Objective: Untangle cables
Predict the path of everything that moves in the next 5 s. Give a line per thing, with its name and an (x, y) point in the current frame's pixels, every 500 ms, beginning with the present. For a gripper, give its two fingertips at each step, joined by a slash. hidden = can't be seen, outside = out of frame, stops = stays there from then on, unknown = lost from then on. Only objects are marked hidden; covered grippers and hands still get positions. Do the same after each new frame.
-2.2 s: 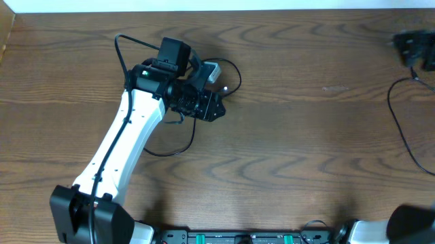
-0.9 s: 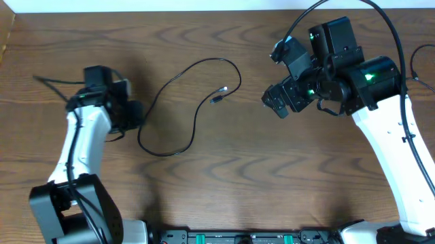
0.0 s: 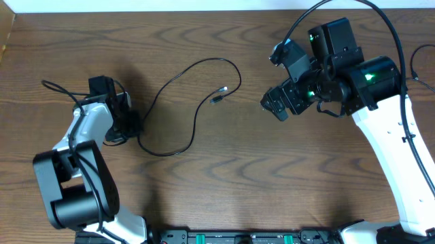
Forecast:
black USB cable: (189, 106) (189, 106) (190, 106) (200, 107) (219, 109) (227, 107) stops
robot's left gripper: (136, 132)/(137, 131) (136, 129)/(137, 129) (136, 129)/(137, 128) (157, 119)/(158, 119) (190, 112)/(191, 112) (213, 105)/(214, 104) (218, 104)/(219, 104) (207, 80)/(208, 80) (187, 74)/(190, 74) (193, 78)/(195, 78) (195, 82)/(198, 82)
robot's right gripper: (263, 103)/(291, 80) (261, 105)/(288, 82) (259, 106)/(286, 83) (258, 104)/(285, 81) (264, 93)/(294, 70) (288, 64)/(326, 39) (290, 82)/(327, 61) (251, 133)/(278, 117) (234, 166)/(251, 159) (235, 145)/(254, 147) (243, 146)/(254, 150)

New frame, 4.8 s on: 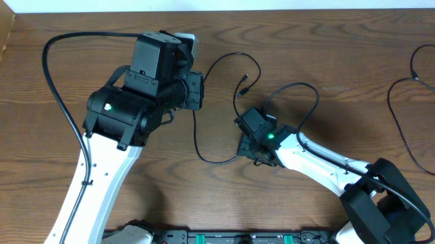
black USB cable: (227, 107) (227, 107) (227, 107) (226, 107) (225, 108) (224, 109) (224, 102) (224, 89) (273, 90) (322, 91) (370, 91)
robot's left gripper: (195, 82)/(198, 82) (195, 82)/(197, 82) (191, 82)/(193, 83) (190, 82)/(193, 83) (190, 82)/(193, 82) (188, 83)/(191, 83) (188, 83)/(191, 83) (187, 84)/(190, 84) (193, 80)/(195, 80) (195, 75)/(198, 75) (212, 79)/(215, 80)
robot's right gripper: (241, 147)/(257, 152) (239, 143)/(252, 148) (231, 145)/(245, 150) (231, 146)/(243, 150) (233, 147)/(243, 151) (236, 151)/(240, 152) (236, 149)/(236, 149) (253, 95)/(253, 95) (365, 39)/(365, 39) outside outside

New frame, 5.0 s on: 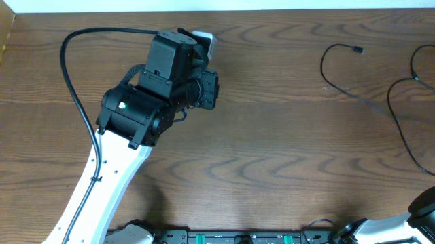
black USB cable: (370, 91) (370, 95) (370, 98) (370, 100) (372, 99) (378, 95) (386, 89) (394, 84) stops
robot's left gripper: (212, 79)/(215, 80) (215, 83)/(218, 83) (216, 78)/(219, 79) (217, 78)/(220, 79) (219, 77)/(222, 77) (219, 77)/(222, 77) (215, 77)/(218, 77) (214, 76)/(218, 76) (214, 75)/(218, 76) (216, 74)/(225, 76) (215, 76)/(223, 79)
robot's right gripper: outside outside (340, 71)/(341, 71) (312, 80)/(312, 80) (319, 81)/(319, 81) (335, 81)/(335, 81) (377, 87)/(377, 87) outside (376, 89)/(404, 95) (313, 65)/(343, 56) (323, 58)/(323, 58)

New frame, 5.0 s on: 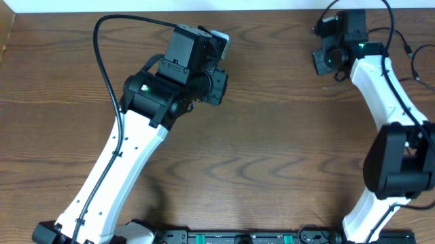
black USB cable: (396, 83) (396, 83) (400, 78) (406, 68) (413, 59) (416, 56) stops
black USB cable: (412, 107) (412, 107) (414, 106) (419, 104) (428, 87) (432, 76) (432, 76) hidden hidden hidden hidden
robot's left gripper: (215, 76)/(223, 79) (214, 77)/(222, 80) (219, 80)/(227, 82) (219, 80)/(228, 82) (220, 80)/(228, 82) (219, 81)/(228, 83) (162, 41)/(186, 42) (113, 38)/(159, 38) (117, 54)/(161, 53) (122, 85)/(164, 83) (114, 86)/(157, 82)
robot's right gripper: (323, 58)/(323, 58) (356, 71)/(356, 71) (366, 77)/(366, 77) (391, 82)/(391, 82) outside (395, 70)/(429, 75) (314, 35)/(353, 18) (324, 28)/(371, 14) (326, 27)/(374, 14) (325, 67)/(369, 54) (325, 69)/(369, 56)

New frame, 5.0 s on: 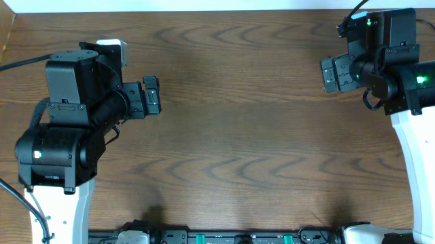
robot's left gripper: (114, 86)/(157, 82) (104, 64)/(150, 62) (67, 100)/(118, 94) (84, 123)/(137, 131) (89, 135)/(141, 143) (110, 127)/(153, 133) (123, 127)/(161, 131) (133, 137)/(166, 138) stops
robot's right gripper: (325, 69)/(369, 56) (325, 69)/(369, 56) (326, 69)/(370, 56) (326, 69)/(370, 56) (326, 69)/(370, 56) (326, 70)/(370, 56) (326, 70)/(370, 56) (326, 69)/(370, 56) (326, 69)/(370, 56) (326, 69)/(370, 56) (307, 40)/(350, 35)

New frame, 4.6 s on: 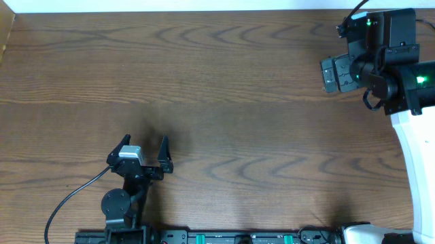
robot's right gripper: (326, 70)/(370, 56) (293, 38)/(335, 31) (324, 89)/(365, 87) (337, 115)/(381, 114) (347, 123)/(395, 124) (342, 126)/(388, 126) (337, 132)/(378, 132) (334, 135)/(373, 136) stops

